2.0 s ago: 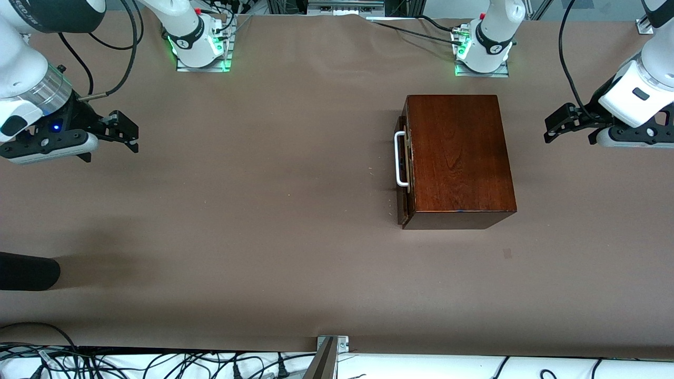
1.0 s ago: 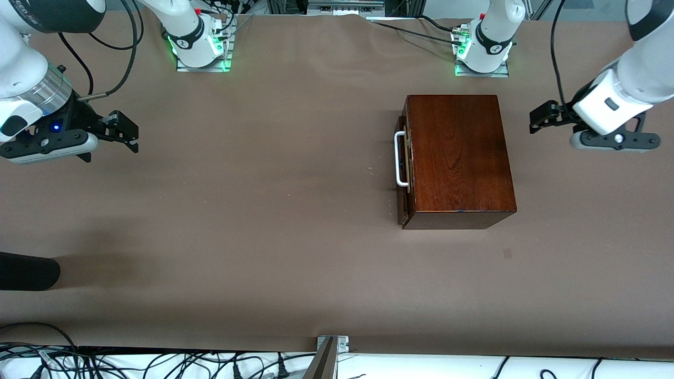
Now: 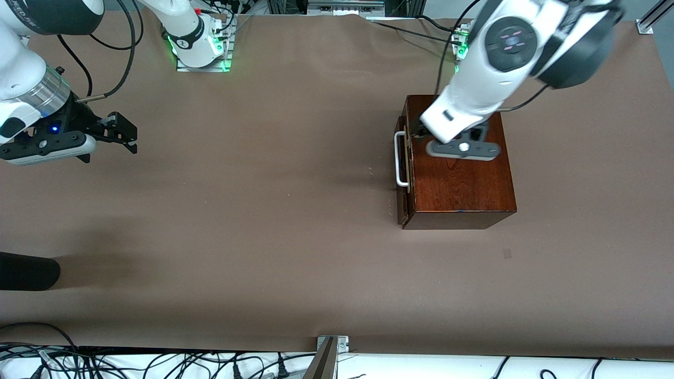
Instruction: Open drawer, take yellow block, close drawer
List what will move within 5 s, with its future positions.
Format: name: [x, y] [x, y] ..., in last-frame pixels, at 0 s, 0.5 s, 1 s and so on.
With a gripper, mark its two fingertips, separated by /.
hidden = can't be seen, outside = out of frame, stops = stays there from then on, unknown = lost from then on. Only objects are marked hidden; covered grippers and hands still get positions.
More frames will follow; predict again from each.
wooden drawer with white handle: [445, 160] [445, 160] [445, 160] [445, 160] [445, 160] [445, 160] [440, 160] [425, 160] [410, 160] [403, 161] [403, 161]
robot's left gripper: [422, 136]/[460, 139] [379, 140]/[412, 141] [378, 147]/[410, 147] [379, 149]/[410, 149] [377, 149]/[407, 149] [373, 151]/[402, 151] [369, 152]/[398, 153] [356, 152]/[384, 153] [331, 153]/[359, 154] [327, 153]/[356, 154] [358, 140]/[392, 139]
robot's right gripper: [90, 159]/[133, 151] [91, 159]/[134, 151] [91, 159]/[134, 151] [91, 159]/[134, 151] [91, 159]/[134, 151] [91, 159]/[134, 151] [91, 159]/[134, 151] [91, 159]/[134, 151] [91, 159]/[134, 151] [93, 159]/[137, 151] [104, 163]/[147, 154]

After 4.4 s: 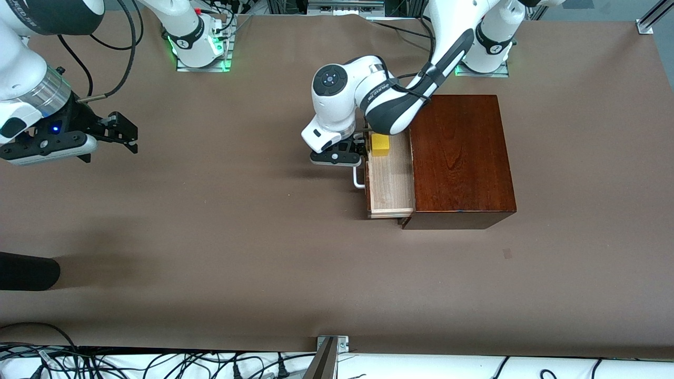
yellow block: [380, 144] [380, 144] [380, 144] [380, 144] [380, 144] [380, 144] [380, 144] [380, 144] [381, 145] [384, 144] [361, 149]
robot's left gripper: [327, 154]/[356, 156] [343, 142]/[375, 141] [413, 146]/[452, 146] [509, 153]/[553, 156] [550, 142]/[593, 142] [546, 142]/[587, 143] stops
robot's right gripper: [91, 159]/[134, 151] [100, 160]/[143, 151] [137, 169]/[176, 157] [259, 135]/[284, 107] [362, 132]/[372, 103] [379, 146]/[383, 120] [382, 154]/[380, 128] [380, 156]/[378, 131] [380, 154]/[379, 139] [381, 155]/[380, 140] [384, 142]/[386, 126]

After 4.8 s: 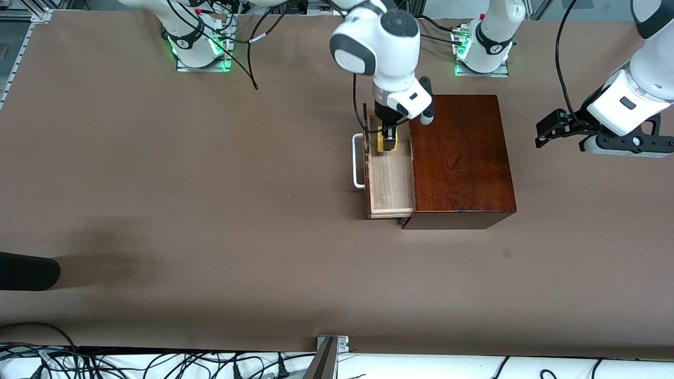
wooden drawer with white handle: [403, 161] [403, 161] [403, 161] [403, 161] [403, 161] [403, 161] [403, 161] [406, 161] [422, 160] [437, 160] [445, 160]
yellow block: [388, 140] [323, 161] [259, 182] [204, 189] [193, 189] [190, 187] [194, 184] stops
robot's left gripper: [541, 141]/[583, 143] [540, 141]/[582, 143] [514, 136]/[556, 143] [438, 122]/[471, 142] [399, 128]/[421, 157] [348, 137]/[351, 169] [345, 138]/[341, 167] [352, 143]/[348, 171] [374, 139]/[372, 168] [393, 138]/[391, 167] [396, 138]/[395, 168]
robot's right gripper: [387, 149]/[387, 134] [353, 147]/[361, 131] [256, 182]/[273, 165] [199, 195]/[218, 185] [183, 189]/[200, 185] [183, 189]/[199, 186] [187, 185]/[202, 183] [182, 189]/[204, 185] [147, 188]/[180, 182] [117, 169]/[157, 161] [104, 153]/[146, 145]

